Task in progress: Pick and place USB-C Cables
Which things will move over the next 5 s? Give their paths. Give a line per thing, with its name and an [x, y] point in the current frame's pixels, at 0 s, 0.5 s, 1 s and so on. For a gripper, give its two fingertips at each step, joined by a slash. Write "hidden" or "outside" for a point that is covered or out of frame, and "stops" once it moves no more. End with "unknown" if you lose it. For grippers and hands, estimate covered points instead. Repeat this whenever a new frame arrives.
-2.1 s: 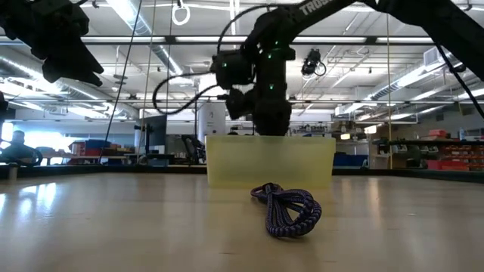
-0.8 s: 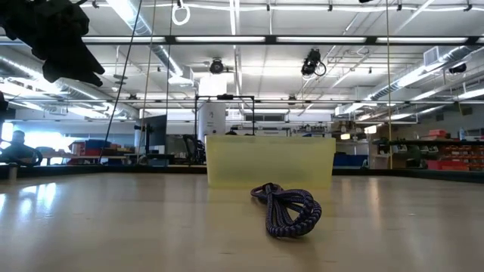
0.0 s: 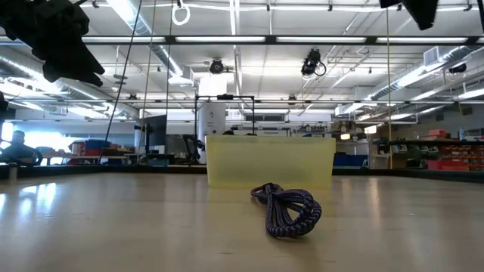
green braided cable: hidden hidden hidden hidden hidden [481, 206] [453, 162] [361, 70] [284, 43] [282, 89] [279, 136]
robot's right gripper: outside/[429, 24] outside outside outside outside outside outside [336, 44]/[336, 45] [274, 38]/[274, 39] [272, 61]/[272, 62] [266, 115]/[266, 116]

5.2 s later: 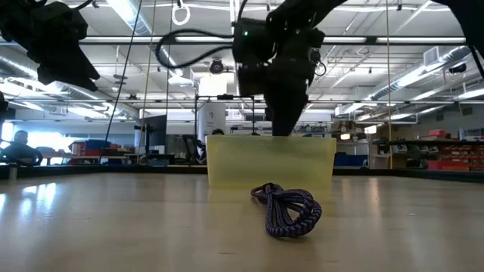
green braided cable: [278, 154] [278, 164] [278, 169] stops
robot's left gripper: [97, 89]/[100, 79] [97, 89]/[100, 79] [97, 89]/[100, 79] [98, 89]/[100, 79] [98, 89]/[100, 79] [98, 89]/[100, 79] [98, 89]/[100, 79] [106, 67]/[104, 51] outside outside outside
robot's right gripper: [276, 146]/[276, 147] [273, 163]/[272, 163] [273, 164]/[273, 164] [264, 162]/[264, 162] [265, 163]/[265, 162] [269, 163]/[268, 163] [252, 130]/[252, 130] outside outside outside outside

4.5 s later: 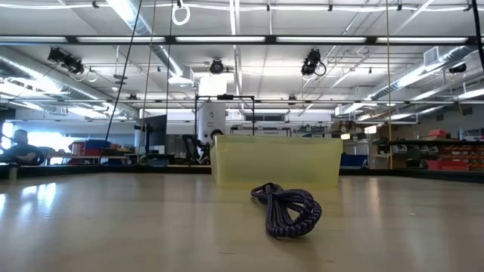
robot's left gripper: outside outside outside outside outside outside outside outside outside outside [14, 77]/[11, 76]

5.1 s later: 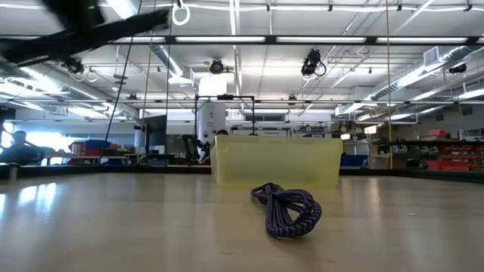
translucent yellow bin: [277, 161] [277, 161] [277, 161] [274, 161] [269, 161] [262, 161] [259, 161] [251, 161] [245, 161] stops
black bundled cable: [83, 39] [206, 9] [244, 84] [258, 127] [256, 148] [252, 156] [249, 158] [245, 163] [242, 167] stops
robot's left gripper: [80, 49]/[79, 48] [213, 7]/[213, 7] [247, 82]/[247, 81] [275, 131]/[275, 131] [259, 147]/[259, 147] [254, 157]/[254, 157] [253, 157]/[253, 157] [239, 171]/[239, 171] [244, 167]/[245, 167] [263, 69]/[263, 62] outside

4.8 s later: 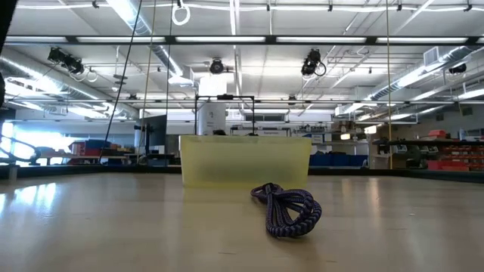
purple braided cable: [287, 209] [287, 209] [287, 209] [287, 209] [284, 206] [284, 206] [284, 206] [284, 206] [268, 208] [248, 211] [252, 212]
robot's right gripper: outside outside outside [283, 72]/[304, 94] [265, 164]/[291, 182] [250, 74]/[268, 95] [325, 111]/[336, 130] [274, 113]/[305, 142] [259, 130]/[290, 152] [237, 196]/[276, 220] [272, 227]/[277, 230]

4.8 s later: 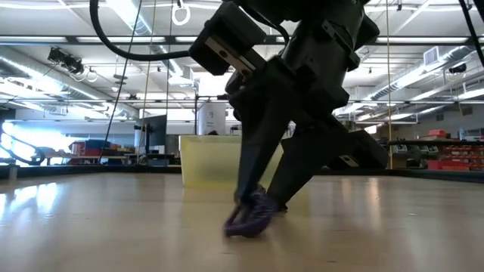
translucent yellow bin: [245, 161] [245, 161] [245, 161] [245, 161] [245, 161] [245, 161] [245, 161] [245, 161] [245, 161] [256, 161] [256, 161]
purple braided cable: [252, 212] hidden hidden [283, 11] [256, 67] [254, 133] [254, 161] [252, 165] [256, 167] [262, 171] [262, 171]
black bundled cable: [242, 167] [242, 167] [242, 167] [242, 167] [242, 167] [242, 167] [242, 167] [242, 167] [242, 167] [253, 168] [253, 168]
robot's right gripper: [256, 217]/[282, 231] [291, 218]/[292, 219] outside outside [254, 58]/[254, 58] [263, 133]/[263, 133] [255, 151]/[255, 151] [247, 152]/[247, 152] [261, 151]/[261, 151] [268, 164]/[268, 164] [257, 141]/[255, 143]

